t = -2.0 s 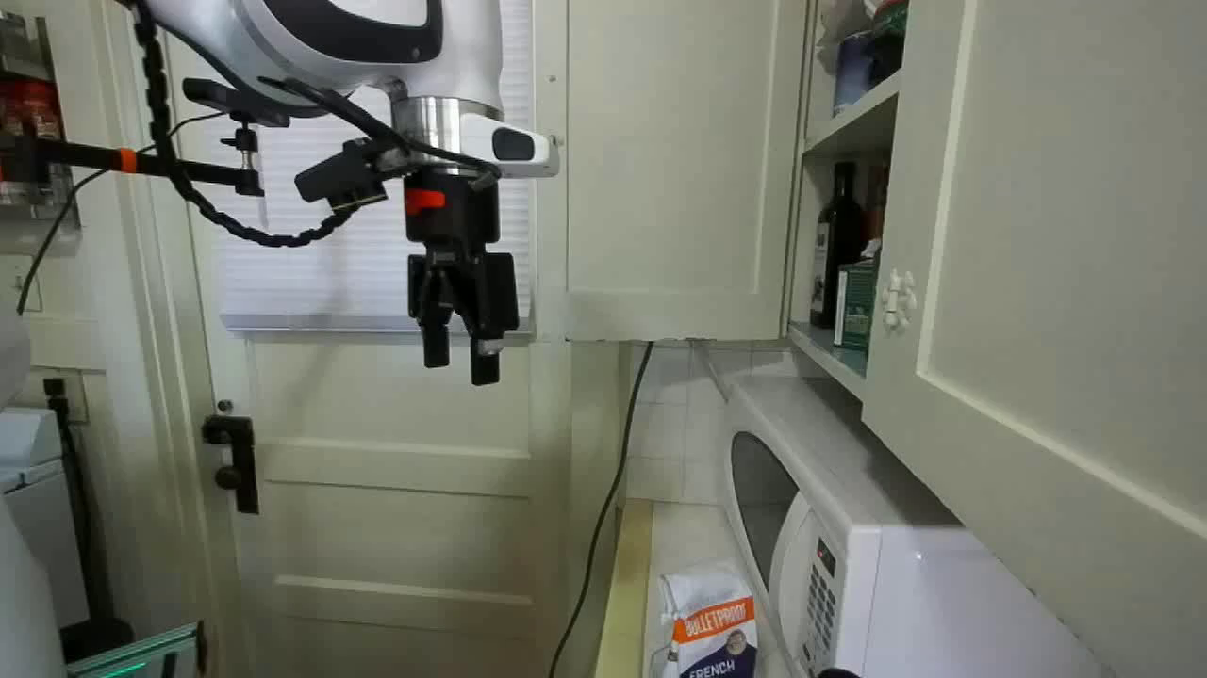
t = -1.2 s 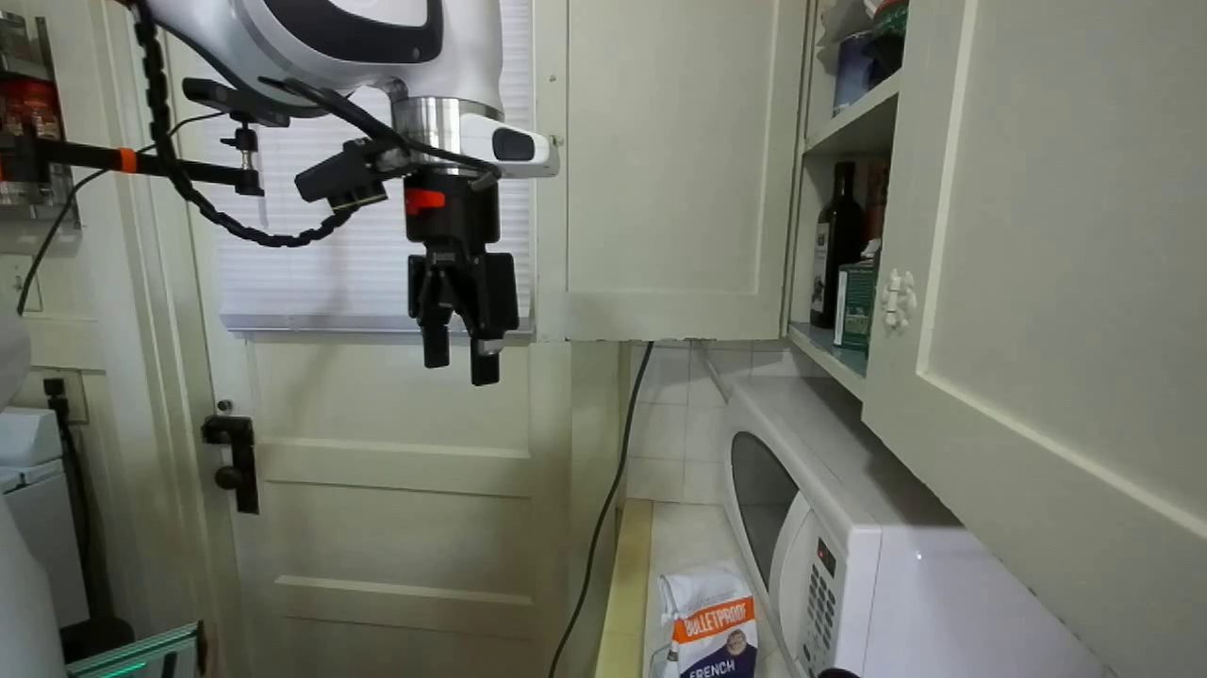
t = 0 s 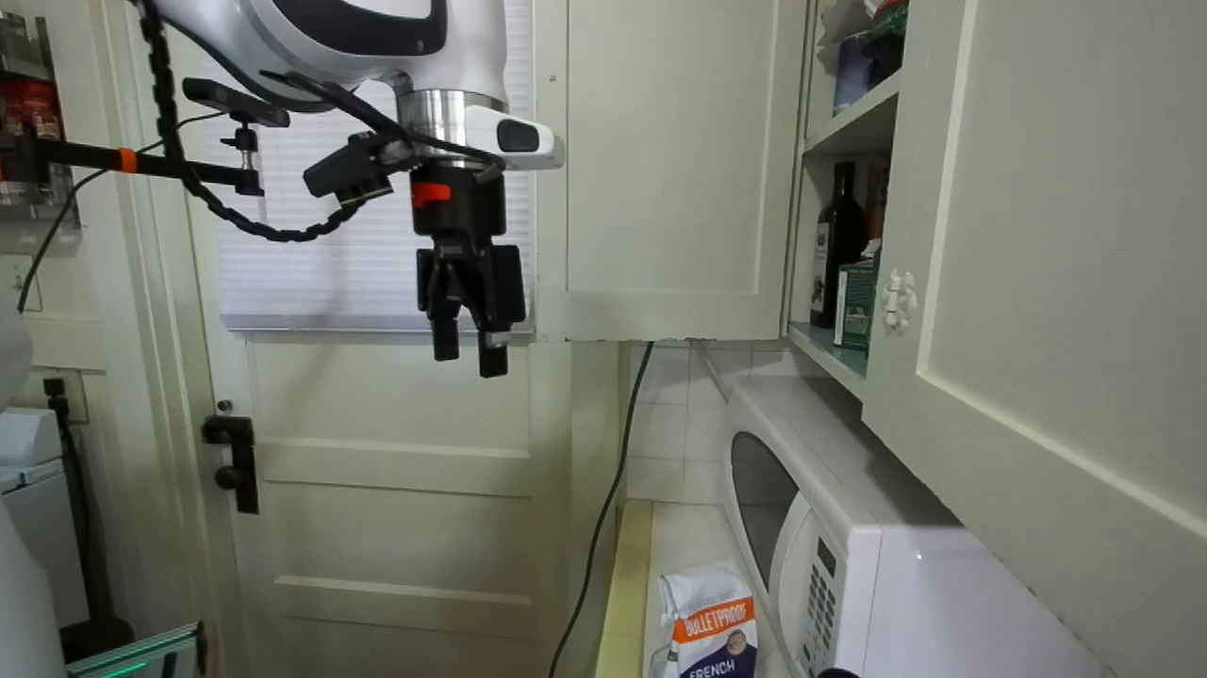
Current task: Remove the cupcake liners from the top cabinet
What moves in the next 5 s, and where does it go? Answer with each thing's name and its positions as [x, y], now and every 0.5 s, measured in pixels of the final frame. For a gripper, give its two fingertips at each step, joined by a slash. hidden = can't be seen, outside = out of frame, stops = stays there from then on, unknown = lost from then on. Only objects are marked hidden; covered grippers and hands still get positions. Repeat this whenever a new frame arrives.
gripper: [496, 377]/[451, 364] [598, 275]/[552, 275] [719, 163]/[679, 173] [795, 67]/[763, 79] [813, 34]/[791, 36] [831, 27]/[811, 29] [873, 7]/outside outside outside outside [905, 2]/outside

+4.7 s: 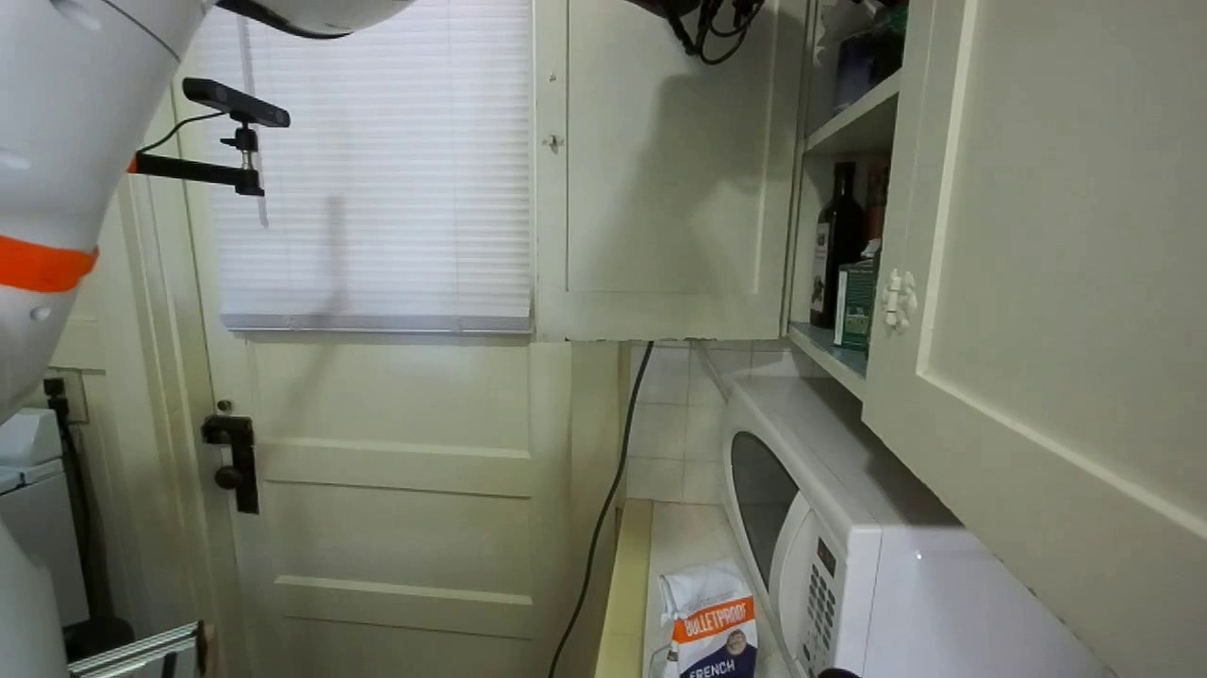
white fluted cupcake liners: [854, 19] [854, 19] [854, 15] [854, 13] [854, 12] [854, 11] hidden hidden hidden [750, 50] [702, 136]
gripper: outside [904, 0]/outside outside outside outside outside outside outside outside [770, 4]/[770, 4] [719, 127]/[719, 127]

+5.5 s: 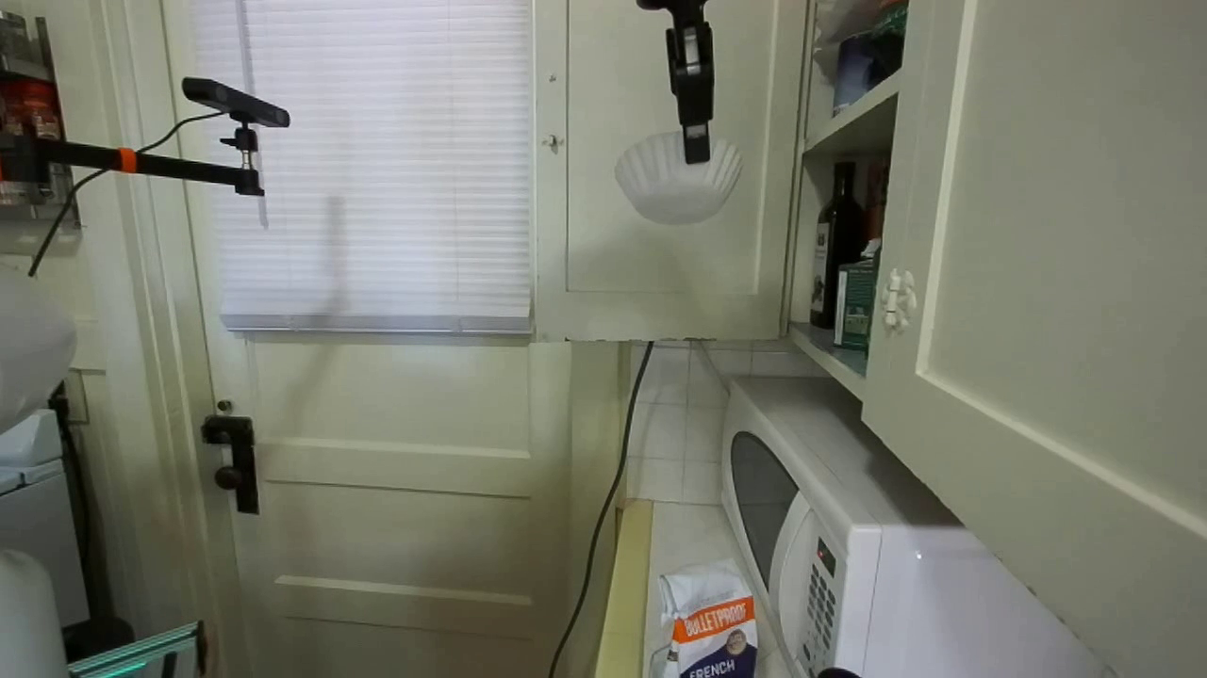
white fluted cupcake liners: [677, 177] [677, 238] [664, 325] [646, 366] [651, 368] [650, 427] [656, 487] [669, 518] [683, 549] [689, 567] [690, 576]
gripper: [699, 162]/[699, 162] [693, 238]/[693, 237] [685, 325]/[685, 324] [663, 359]/[663, 359] [664, 357]/[664, 357] [662, 423]/[662, 423] [651, 509]/[651, 508] [662, 553]/[663, 552] [699, 563]/[699, 563] [701, 578]/[701, 577] [701, 607]/[706, 578]

